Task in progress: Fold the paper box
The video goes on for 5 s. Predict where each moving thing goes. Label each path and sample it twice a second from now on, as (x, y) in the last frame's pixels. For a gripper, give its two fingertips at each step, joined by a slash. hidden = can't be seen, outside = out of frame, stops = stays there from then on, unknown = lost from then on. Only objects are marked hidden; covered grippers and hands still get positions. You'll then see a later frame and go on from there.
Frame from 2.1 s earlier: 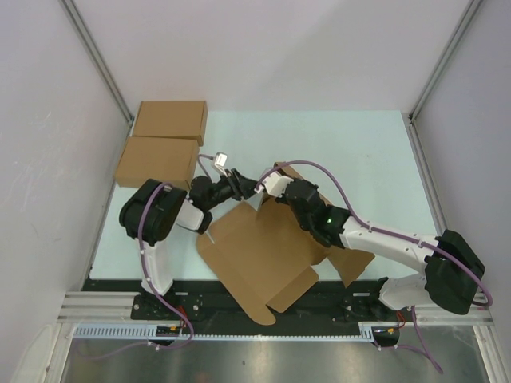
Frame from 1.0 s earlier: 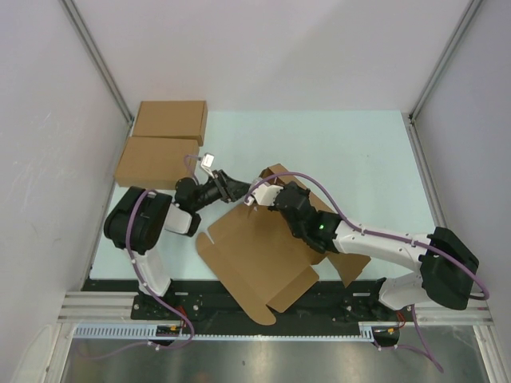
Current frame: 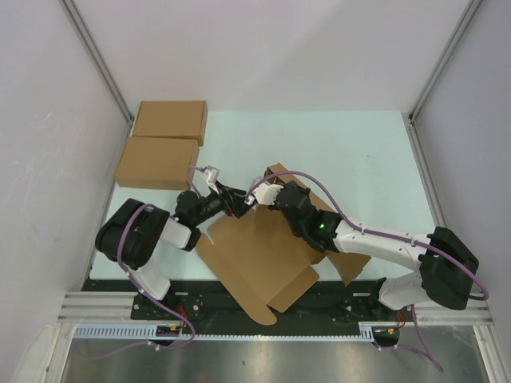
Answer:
unfolded brown cardboard box: (279, 243) (279, 243) (279, 243) (278, 243) (275, 242) (274, 242) (274, 242) (273, 240) (273, 240) (277, 236) (286, 231)
robot's left gripper: (246, 191)/(257, 198) (247, 192)/(259, 199) (254, 189)/(266, 197) (256, 186)/(268, 194) (256, 182)/(265, 188) (256, 183)/(269, 193) (267, 183)/(278, 193) (270, 181)/(279, 189) (271, 181)/(278, 187) (269, 178)/(276, 182) (263, 176)/(263, 176)
robot's right gripper: (291, 182)/(291, 182) (290, 182)/(290, 182) (287, 183)/(287, 183) (286, 184)/(286, 184) (287, 184)/(287, 184) (287, 184)/(287, 184) (287, 185)/(287, 185) (288, 184)/(288, 184) (288, 184)/(288, 184) (275, 198)/(284, 183) (274, 172)/(294, 156)

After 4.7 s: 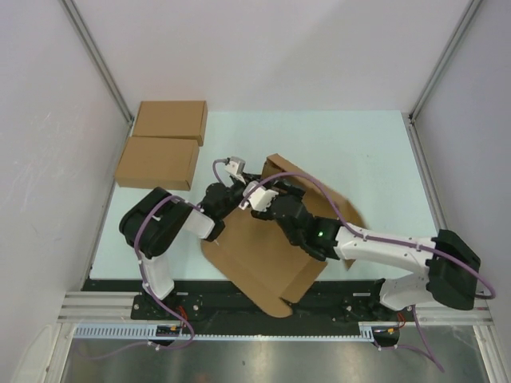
unfolded brown cardboard box: (281, 234) (290, 229) (297, 225) (298, 225) (298, 225) (298, 225) (298, 225) (298, 225) (298, 225) (295, 228) (284, 238)
robot's left gripper: (266, 175)/(273, 179) (262, 175)/(262, 175) (262, 174)/(262, 174) (236, 150)/(248, 150) (221, 134)/(243, 130) (236, 160)/(255, 157) (249, 166)/(265, 163) (248, 166)/(263, 162) (237, 161)/(251, 154) (238, 165)/(252, 158) (243, 170)/(256, 162)
robot's right gripper: (272, 197)/(284, 180) (280, 165)/(301, 151) (304, 152)/(324, 147) (323, 148)/(342, 152) (339, 151)/(357, 162) (322, 140)/(341, 148) (337, 133)/(356, 140) (324, 136)/(342, 140) (330, 144)/(343, 148) (319, 155)/(328, 156) (309, 164)/(313, 163)

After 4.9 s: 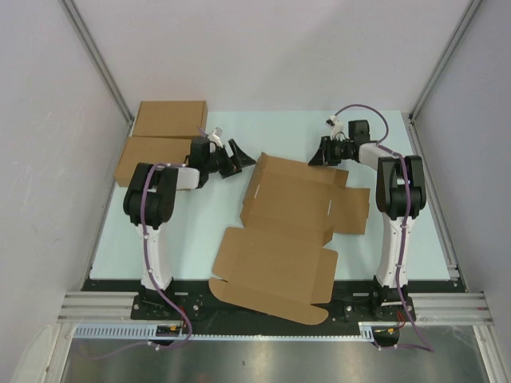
unfolded brown cardboard box: (285, 237) (278, 242) (271, 246) (265, 236) (262, 198) (251, 211) (248, 224) (255, 217) (266, 207) (276, 207) (286, 207)
robot's left gripper: (242, 169)/(255, 162) (244, 169)/(256, 162) (245, 169)/(257, 161) (234, 161)/(247, 152) (228, 157)/(240, 147) (230, 165)/(243, 158) (236, 158)/(249, 159) (209, 155)/(226, 149) (207, 192)/(228, 184) (219, 204)/(228, 201) (225, 199)/(230, 196)
robot's right gripper: (310, 163)/(314, 163) (299, 165)/(305, 165) (285, 174)/(285, 174) (294, 164)/(294, 164) (295, 144)/(295, 144) (287, 171)/(287, 171) (285, 180)/(285, 180) (302, 165)/(302, 165) (303, 167)/(303, 167) (307, 168)/(315, 161) (334, 147)/(349, 145)

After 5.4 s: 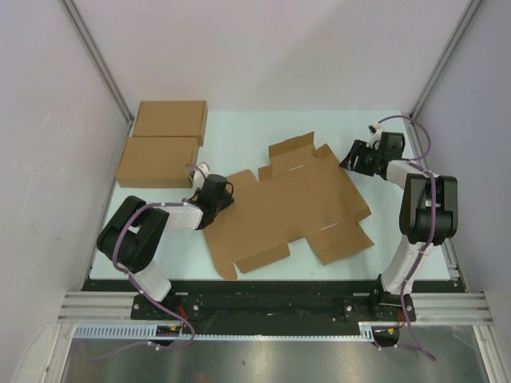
unfolded brown cardboard box: (286, 207) (286, 207) (282, 204) (270, 196) (285, 210) (286, 199) (287, 194) (286, 195) (287, 194) (289, 189) (292, 183)
robot's left gripper: (225, 198)/(230, 196) (225, 198)/(230, 196) (223, 199)/(234, 194) (202, 150)/(220, 142) (195, 177)/(209, 168) (208, 181)/(222, 174) (227, 198)/(240, 190) (211, 182)/(224, 175) (248, 194)/(256, 192) (239, 180)/(248, 177) (241, 173)/(250, 170)
robot's right gripper: (341, 165)/(353, 168) (329, 170)/(337, 173) (331, 166)/(331, 166) (297, 142)/(297, 142) (307, 149)/(307, 149) (295, 135)/(295, 135) (283, 141)/(283, 141) (281, 145)/(281, 145) (284, 142)/(284, 142) (305, 121)/(305, 121) (295, 128)/(295, 128)

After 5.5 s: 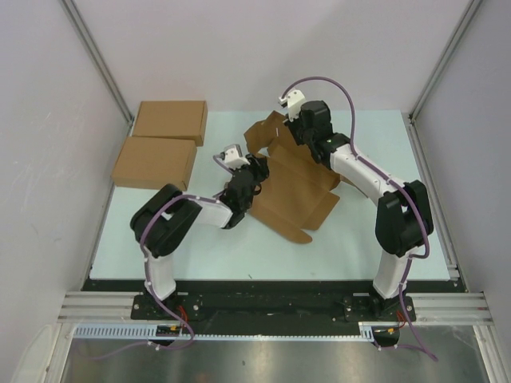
robot's left gripper: (254, 160)/(263, 156) (260, 147)/(267, 142) (262, 156)/(268, 150) (262, 163)/(269, 158) (242, 123)/(250, 116) (258, 110)/(265, 106) (273, 109)/(279, 106) (248, 134)/(255, 129) (249, 127)/(261, 122) (255, 120)/(273, 124) (267, 120)/(271, 122)
robot's right gripper: (295, 129)/(295, 129) (295, 129)/(295, 129) (294, 130)/(294, 130) (294, 130)/(294, 130) (299, 126)/(299, 126) (305, 125)/(305, 125) (310, 125)/(310, 125) (312, 128)/(312, 128) stops

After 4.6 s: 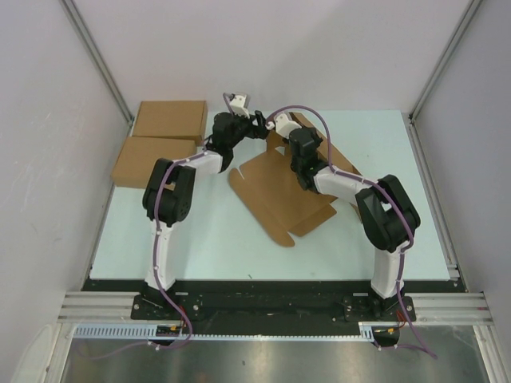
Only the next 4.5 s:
unfolded brown cardboard box: (293, 179) (293, 179) (293, 179) (293, 180) (293, 184) (299, 188) (318, 175) (322, 171) stops
robot's left gripper: (256, 117)/(273, 122) (269, 122)/(270, 123) (270, 126)/(279, 130) (274, 127)/(274, 127) (272, 131)/(272, 131) (268, 134)/(268, 134) (267, 136)/(267, 136) (269, 138)/(269, 138) stops
robot's right gripper: (313, 129)/(313, 129) (312, 129)/(312, 129) (311, 130)/(311, 130) (311, 130)/(311, 130) (300, 141)/(309, 133) (289, 142)/(301, 132) (304, 117)/(322, 111) (321, 90)/(327, 91) (305, 114)/(308, 114) (307, 117)/(311, 117)

